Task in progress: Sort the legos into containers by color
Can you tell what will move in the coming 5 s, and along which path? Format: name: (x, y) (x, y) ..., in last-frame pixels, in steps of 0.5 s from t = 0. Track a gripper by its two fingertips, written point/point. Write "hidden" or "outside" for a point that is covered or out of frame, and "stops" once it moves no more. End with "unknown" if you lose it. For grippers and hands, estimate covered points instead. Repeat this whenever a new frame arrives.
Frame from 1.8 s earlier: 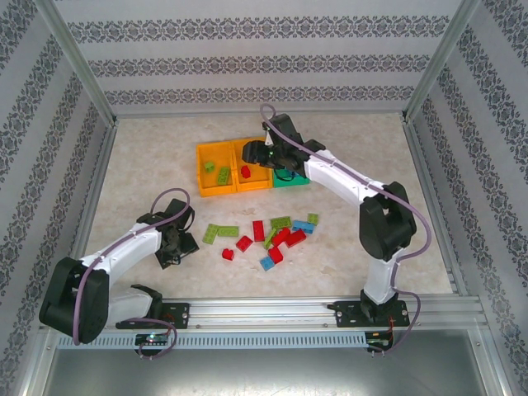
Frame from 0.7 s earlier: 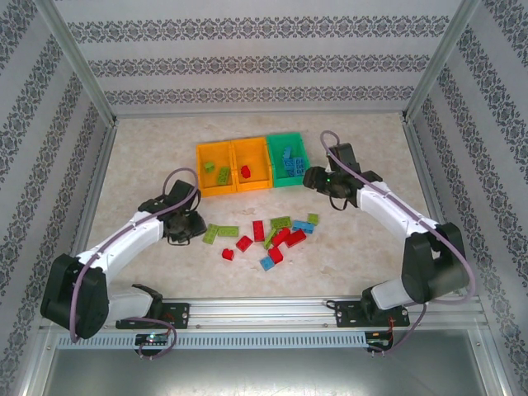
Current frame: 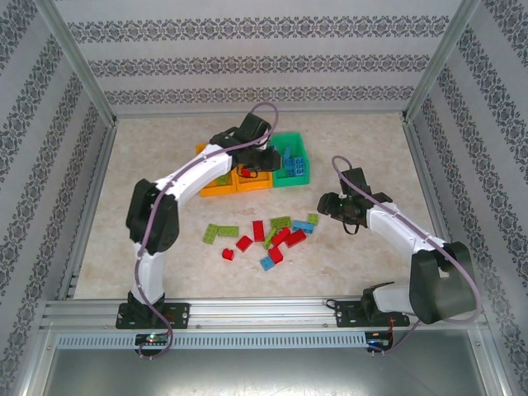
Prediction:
robot's left gripper: (268, 166)/(276, 166) (286, 160)/(294, 160) (281, 163)/(297, 163) (275, 164)/(301, 164) (272, 159)/(299, 159) (267, 166)/(294, 166) (262, 170)/(289, 170) (260, 171)/(287, 170) (258, 176)/(285, 175) stops
robot's right gripper: (323, 207)/(338, 213) (316, 219)/(331, 223) (304, 228)/(323, 232) (296, 225)/(318, 231) (294, 225)/(315, 230) (296, 223)/(314, 227) (299, 228)/(317, 231) (300, 229)/(318, 232) (302, 232)/(320, 231) (304, 229)/(316, 228) (304, 226)/(314, 225)

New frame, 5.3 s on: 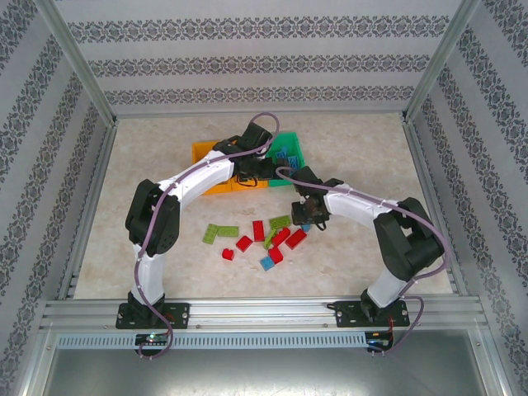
long blue brick: (304, 223) (302, 222) (296, 201) (290, 181) (285, 164) (282, 160) (278, 158) stops
robot's left gripper: (256, 176)/(283, 174) (252, 177)/(279, 174) (240, 174)/(267, 170) (219, 182)/(246, 176) (209, 188)/(236, 181) (205, 191)/(232, 183) (205, 193)/(232, 184) (205, 195)/(231, 186) (202, 194)/(229, 186) (195, 199)/(222, 193) (191, 200)/(219, 194)
robot's right gripper: (299, 220)/(309, 219) (298, 220)/(306, 218) (301, 195)/(307, 195) (291, 162)/(297, 162) (284, 154)/(289, 154) (282, 148)/(288, 149) (275, 148)/(289, 151) (271, 143)/(294, 147) (284, 161)/(309, 163) (307, 211)/(331, 216) (307, 218)/(327, 222)

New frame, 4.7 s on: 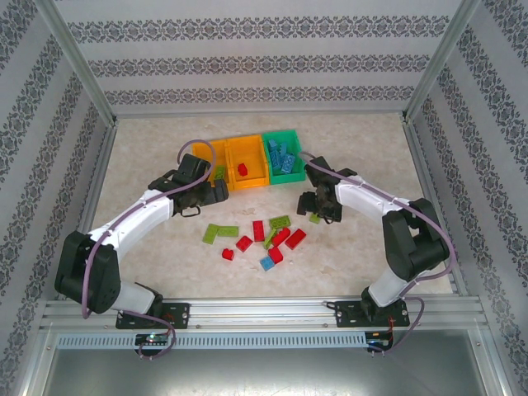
small square green brick: (315, 217) (315, 217) (275, 198) (236, 179) (203, 163) stops
long red brick: (258, 231) (258, 231) (258, 231) (258, 231) (258, 231) (258, 231) (258, 231) (259, 231) (259, 231) (259, 221) (253, 175)
robot's left gripper: (193, 198)/(221, 192) (188, 199)/(217, 193) (177, 203)/(207, 196) (177, 216)/(206, 209) (178, 226)/(206, 219) (178, 232)/(207, 224) (178, 228)/(207, 221) (178, 228)/(206, 221) (177, 228)/(206, 220) (177, 230)/(206, 222) (180, 239)/(209, 233)
robot's right gripper: (305, 213)/(328, 218) (312, 220)/(324, 222) (273, 192)/(281, 192) (221, 159)/(227, 160) (211, 161)/(222, 164) (216, 166)/(232, 170) (245, 213)/(262, 212) (250, 224)/(266, 221) (253, 229)/(266, 226) (254, 222)/(262, 220) (251, 169)/(259, 170)

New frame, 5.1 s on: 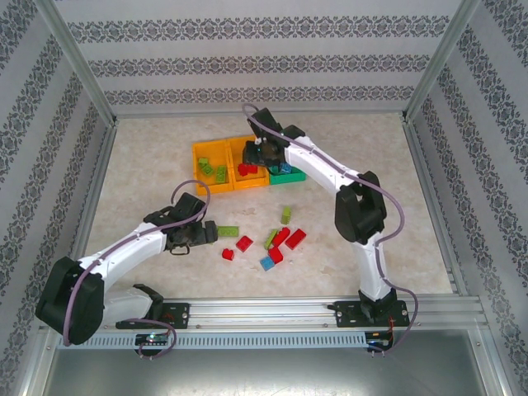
long red brick: (252, 164) (249, 165) (249, 175) stops
robot's left gripper: (181, 240)/(210, 235) (186, 244)/(212, 240) (191, 241)/(216, 240) (199, 237)/(214, 238) (203, 236)/(213, 237) (204, 234)/(212, 234) (215, 190)/(222, 190) (213, 172)/(220, 171) (209, 172)/(225, 170) (198, 174)/(226, 171) (187, 191)/(215, 188)
robot's right gripper: (248, 160)/(256, 161) (246, 160)/(256, 161) (240, 161)/(257, 162) (242, 155)/(259, 158) (253, 166)/(270, 168) (268, 178)/(286, 179) (275, 200)/(293, 200) (274, 211)/(294, 210) (279, 217)/(295, 217) (281, 217)/(289, 216) (264, 200)/(271, 200)

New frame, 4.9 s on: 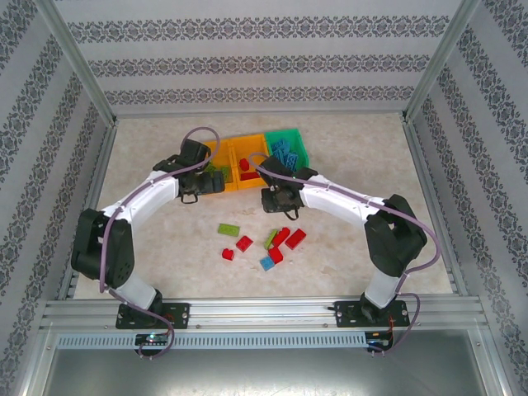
long green brick: (229, 230) (229, 230) (229, 230) (229, 230) hidden hidden hidden hidden hidden (218, 174) (218, 176)
robot's left gripper: (189, 189)/(217, 185) (182, 209)/(210, 207) (184, 216)/(212, 214) (193, 223)/(220, 221) (208, 231)/(236, 232) (216, 228)/(243, 231) (217, 230)/(238, 234) (218, 227)/(235, 230) (210, 179)/(227, 180) (207, 170)/(224, 170) (201, 170)/(229, 169)
robot's right gripper: (270, 206)/(277, 205) (234, 169)/(240, 169) (220, 156)/(226, 159) (216, 155)/(229, 160) (220, 150)/(235, 156) (245, 155)/(260, 162) (266, 152)/(280, 160) (276, 157)/(291, 166) (280, 185)/(296, 190) (284, 205)/(302, 208) (284, 224)/(303, 225)

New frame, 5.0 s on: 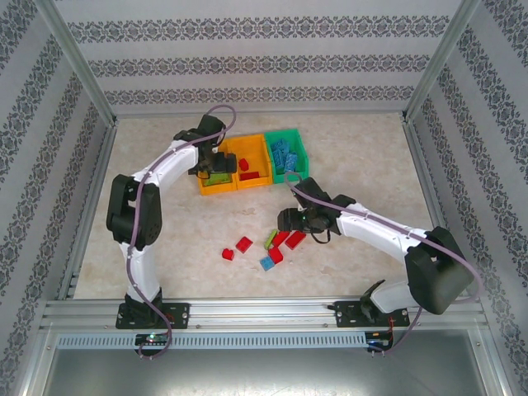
small rounded red brick: (228, 254) (228, 254) (228, 254) hidden hidden hidden hidden hidden (252, 167) (251, 165) (249, 163)
robot's left gripper: (201, 170)/(229, 169) (201, 181)/(229, 179) (204, 220)/(233, 225) (207, 247)/(233, 254) (214, 255)/(233, 261) (223, 253)/(233, 256) (237, 218)/(247, 221) (252, 164)/(261, 165) (246, 162)/(261, 164) (235, 158)/(262, 160) (227, 170)/(255, 172)
robot's right gripper: (284, 224)/(303, 225) (297, 235)/(316, 237) (299, 229)/(318, 232) (306, 218)/(325, 222) (308, 217)/(328, 222) (312, 221)/(332, 226) (310, 220)/(330, 225) (299, 226)/(318, 230) (278, 225)/(296, 225) (261, 237)/(278, 235) (253, 243)/(269, 241)

